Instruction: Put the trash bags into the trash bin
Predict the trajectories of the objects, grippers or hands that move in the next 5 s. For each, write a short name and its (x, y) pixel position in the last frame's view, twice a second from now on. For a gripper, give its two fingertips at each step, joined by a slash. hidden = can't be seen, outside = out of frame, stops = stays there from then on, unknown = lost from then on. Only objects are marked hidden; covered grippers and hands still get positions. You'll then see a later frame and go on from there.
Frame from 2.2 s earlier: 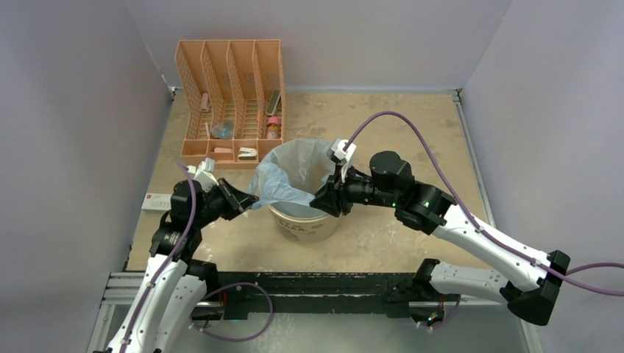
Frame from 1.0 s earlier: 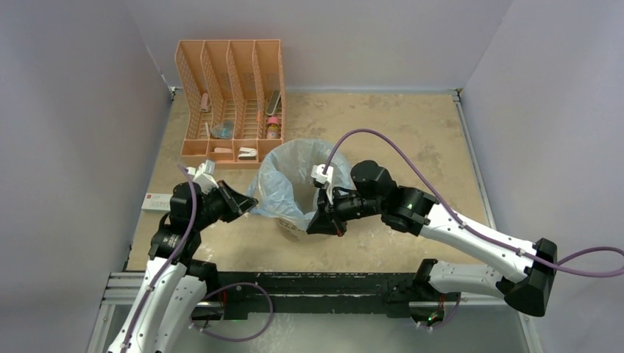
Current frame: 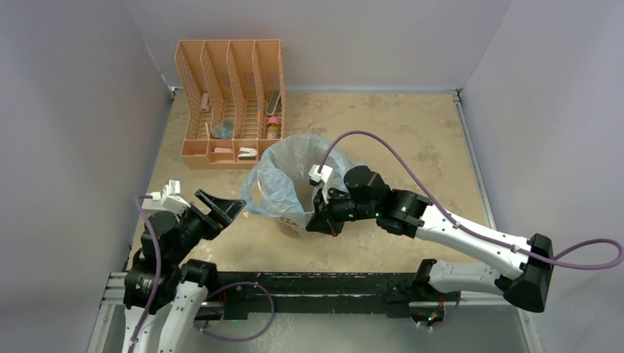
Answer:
robot's left gripper: (230, 213)/(244, 201) (255, 222)/(260, 213) (259, 217)/(262, 208) (259, 214)/(261, 204) (265, 214)/(267, 210) (267, 223)/(269, 220) (256, 223)/(262, 215) (233, 214)/(240, 203) (231, 205)/(241, 194) (241, 193)/(251, 184) (253, 201)/(254, 200)
robot's right gripper: (307, 226)/(307, 226) (305, 225)/(305, 225) (305, 225)/(305, 225) (304, 227)/(304, 227) (304, 227)/(304, 227) (302, 231)/(304, 225) (311, 219)/(317, 201) (355, 150)/(382, 149) (360, 155)/(383, 158) (363, 161)/(386, 163) (358, 169)/(380, 171)

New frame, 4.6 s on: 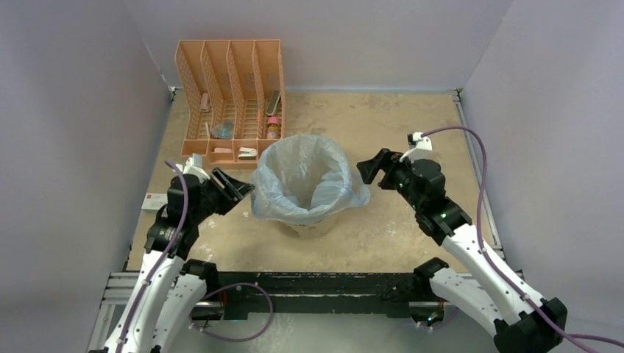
robot's left gripper: (243, 194)/(252, 186) (253, 201)/(254, 201) (257, 206)/(258, 205) (258, 205)/(259, 204) (257, 201)/(258, 200) (260, 199)/(261, 198) (267, 206)/(268, 206) (263, 205)/(265, 203) (257, 208)/(265, 203) (253, 210)/(262, 204) (247, 212)/(260, 202)
robot's right gripper: (360, 163)/(382, 165) (358, 171)/(380, 174) (349, 174)/(364, 176) (347, 194)/(355, 195) (347, 189)/(359, 192) (342, 193)/(345, 193) (343, 204)/(351, 205) (375, 177)/(385, 179) (352, 214)/(357, 210) (329, 227)/(333, 222) (317, 216)/(323, 218)

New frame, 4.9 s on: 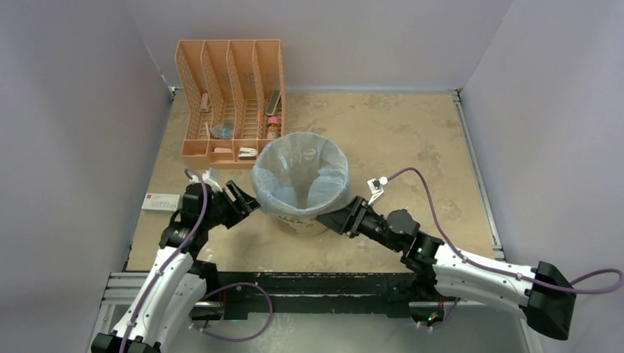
robot's left gripper: (248, 211)/(261, 202) (245, 213)/(258, 202) (239, 214)/(252, 202) (236, 214)/(250, 201) (236, 214)/(250, 202) (236, 213)/(249, 201) (234, 214)/(248, 201) (234, 212)/(248, 200) (233, 211)/(247, 199) (220, 199)/(237, 183) (244, 188)/(260, 178)
robot's right gripper: (317, 216)/(324, 217) (320, 214)/(325, 216) (312, 222)/(315, 223) (309, 209)/(311, 216) (315, 216)/(320, 226) (328, 201)/(335, 208) (342, 200)/(350, 204) (344, 182)/(350, 187) (348, 191)/(358, 197) (349, 170)/(365, 177) (334, 167)/(350, 170)

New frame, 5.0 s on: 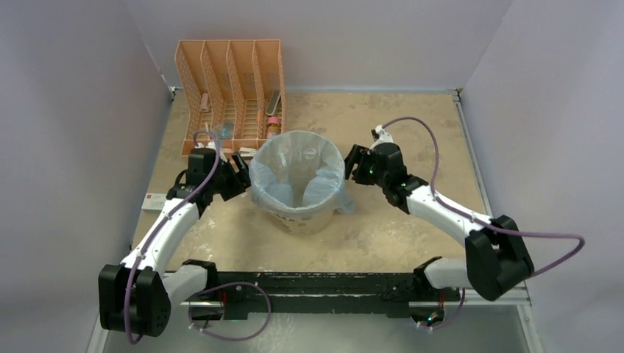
light blue trash bag: (298, 176) (306, 189) stops
beige trash bin: (297, 182) (306, 194) stops
robot's left gripper: (246, 188)/(261, 179) (247, 202)/(262, 193) (255, 216)/(268, 208) (261, 217)/(268, 212) (261, 218)/(268, 213) (258, 218)/(268, 213) (264, 219)/(269, 216) (264, 221)/(269, 218) (266, 221)/(269, 219) (260, 227)/(270, 221) (258, 228)/(271, 219)
robot's right gripper: (335, 169)/(351, 172) (358, 183)/(374, 191) (348, 207)/(360, 213) (353, 191)/(364, 197) (355, 201)/(368, 208) (348, 213)/(360, 219) (347, 199)/(359, 205) (346, 197)/(358, 202) (350, 194)/(363, 199) (348, 199)/(362, 205) (346, 203)/(363, 210)

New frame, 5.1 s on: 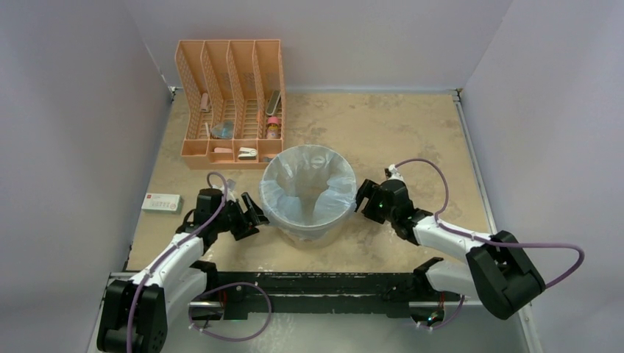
robot's right gripper: (346, 202)/(363, 210) (355, 193)/(372, 203) (351, 152)/(367, 151) (297, 180)/(313, 170) (289, 200)/(302, 189) (288, 213)/(300, 202) (289, 212)/(302, 200) (289, 223)/(301, 212) (289, 226)/(300, 215) (285, 217)/(297, 207) (293, 231)/(302, 224)

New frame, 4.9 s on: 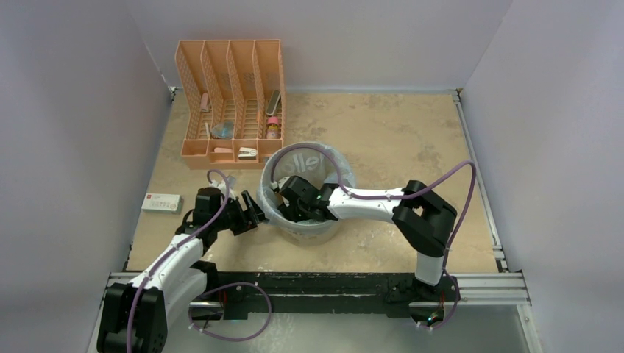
robot's left gripper: (257, 223)/(271, 216) (257, 223)/(271, 216) (257, 223)/(270, 216) (256, 222)/(270, 215) (243, 217)/(260, 204) (221, 173)/(240, 162) (295, 162)/(314, 171) (311, 181)/(331, 191) (309, 200)/(328, 209) (307, 202)/(327, 213) (308, 199)/(323, 207)
robot's right gripper: (293, 232)/(302, 224) (285, 221)/(295, 213) (290, 230)/(300, 222) (283, 211)/(296, 201) (281, 176)/(301, 165) (363, 127)/(392, 134) (346, 180)/(363, 186) (343, 204)/(356, 209) (345, 195)/(360, 199) (346, 199)/(360, 204) (343, 203)/(356, 207)

